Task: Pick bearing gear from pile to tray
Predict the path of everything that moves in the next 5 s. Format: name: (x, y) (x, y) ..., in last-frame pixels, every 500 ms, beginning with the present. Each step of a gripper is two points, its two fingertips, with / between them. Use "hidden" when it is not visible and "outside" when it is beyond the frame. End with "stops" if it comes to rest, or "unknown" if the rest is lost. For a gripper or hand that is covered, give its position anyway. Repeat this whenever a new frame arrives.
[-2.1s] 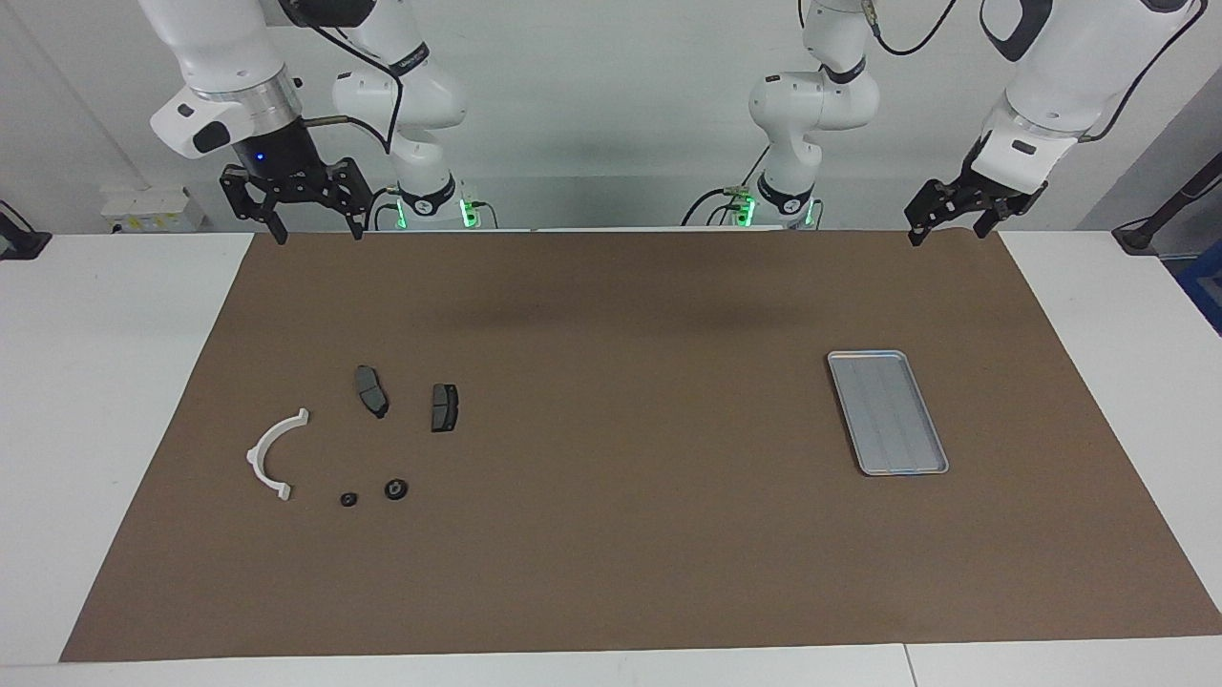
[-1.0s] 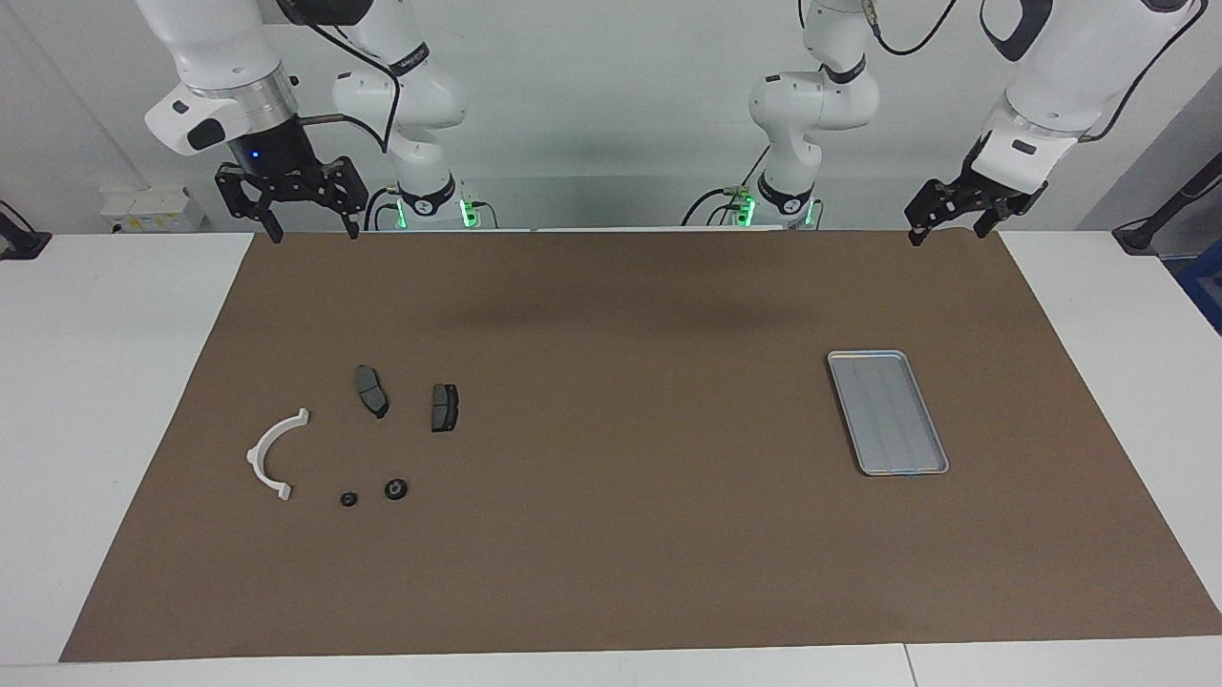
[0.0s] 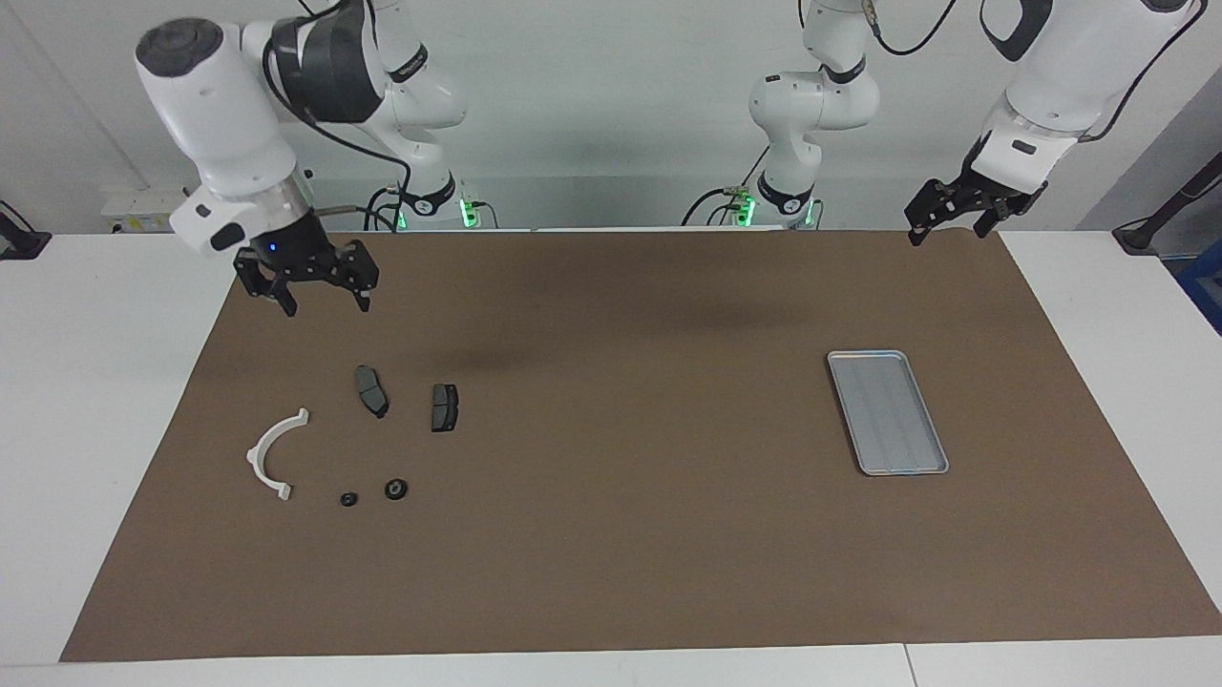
larger black bearing gear: (395, 489) (395, 489) (395, 489) (395, 489) (395, 489) (395, 488) (394, 482) (460, 387) (646, 323) (684, 371) (682, 397)
robot's right gripper: (297, 317)/(364, 313) (337, 430)/(397, 425) (362, 461)/(419, 461) (368, 482)/(423, 484) (372, 485)/(417, 487) (380, 490)/(404, 491) (380, 482)/(401, 484) (455, 381)/(478, 386) (633, 318)/(653, 327) (680, 363)/(697, 372) (675, 397)/(692, 405)

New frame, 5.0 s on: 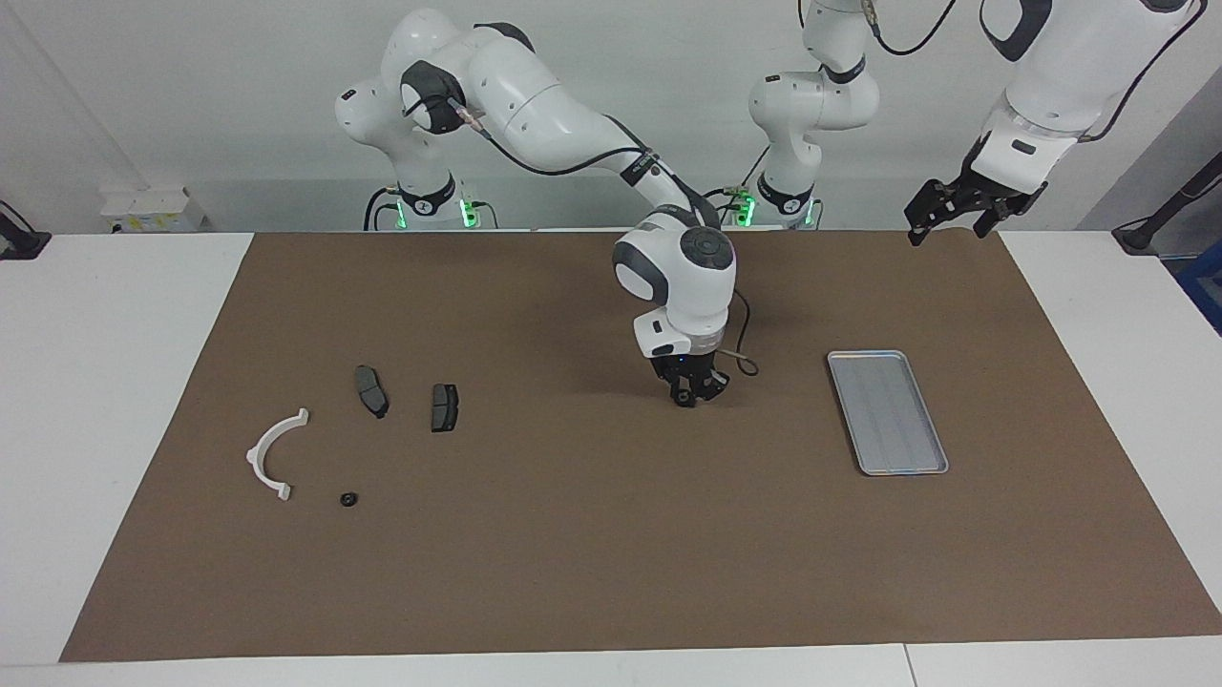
larger black bearing gear: (682, 397) (678, 397) (678, 397) (678, 397) (678, 397) (678, 397) (675, 398) (717, 390) (787, 376) (868, 361) (885, 365)
smaller black bearing gear: (348, 498) (348, 498) (348, 498) (348, 498) (348, 498) (348, 498) (348, 498) (348, 498) (348, 498) (354, 486) (421, 401)
robot's left gripper: (918, 240)/(979, 232) (919, 246)/(979, 236) (822, 311)/(873, 295) (689, 390)/(733, 369) (665, 414)/(707, 393) (655, 410)/(696, 389) (662, 409)/(690, 395) (672, 407)/(688, 399) (756, 393)/(772, 386) (875, 366)/(893, 363) (880, 372)/(899, 372)
robot's right gripper: (675, 397)/(692, 405) (654, 387)/(686, 405) (567, 373)/(624, 393) (335, 445)/(402, 441) (307, 488)/(369, 481) (318, 507)/(377, 500) (322, 505)/(379, 498) (324, 501)/(365, 497) (330, 497)/(359, 495) (340, 491)/(354, 490) (409, 389)/(425, 389)

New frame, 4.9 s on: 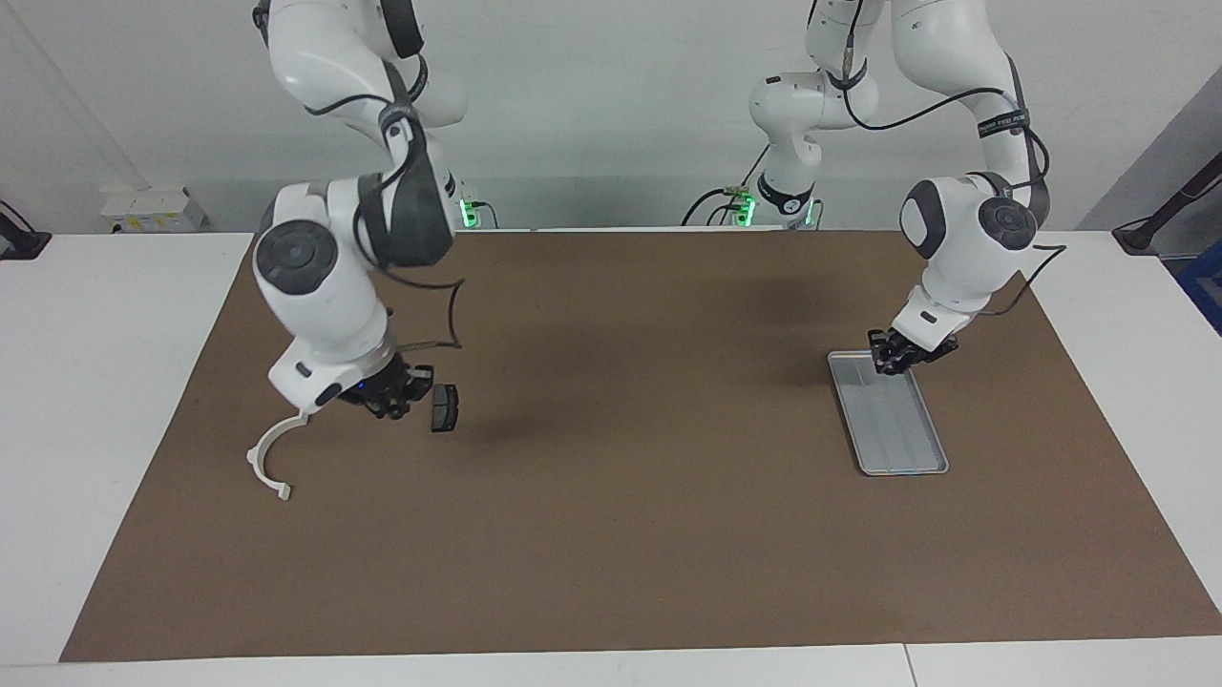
smaller black bearing gear: (395, 412) (602, 320) (676, 356) (683, 391) (682, 395) (682, 395) (682, 395) (682, 395) (680, 396) (696, 399) (837, 401)
robot's left gripper: (881, 370)/(900, 370) (870, 375)/(888, 376) (868, 377)/(886, 377) (864, 381)/(882, 381) (853, 380)/(895, 379) (800, 388)/(843, 373) (661, 402)/(702, 381) (664, 412)/(695, 395) (666, 409)/(692, 396) (678, 406)/(688, 400) (852, 404)/(864, 400)
robot's right gripper: (389, 409)/(405, 408) (591, 315)/(605, 320) (671, 351)/(682, 357) (681, 390)/(692, 396) (671, 388)/(689, 398) (611, 369)/(662, 394) (471, 358)/(533, 372) (338, 341)/(408, 340) (304, 279)/(375, 269) (297, 241)/(367, 233) (286, 244)/(356, 237)

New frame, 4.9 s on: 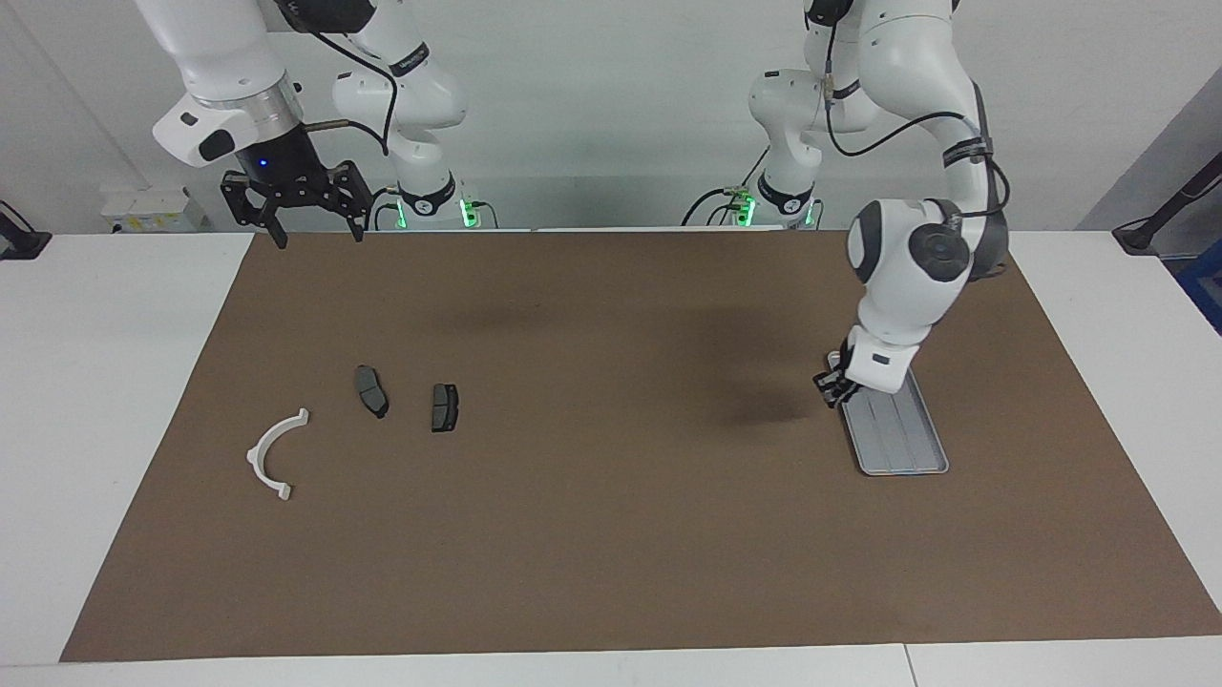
smaller black bearing gear: (833, 399) (868, 412) (885, 418) stops
robot's left gripper: (832, 404)/(844, 400) (882, 418)/(894, 415) (881, 424)/(892, 421) (881, 424)/(893, 421) (883, 424)/(894, 420) (881, 420)/(917, 410) (908, 330)/(960, 318) (914, 299)/(967, 288) stops

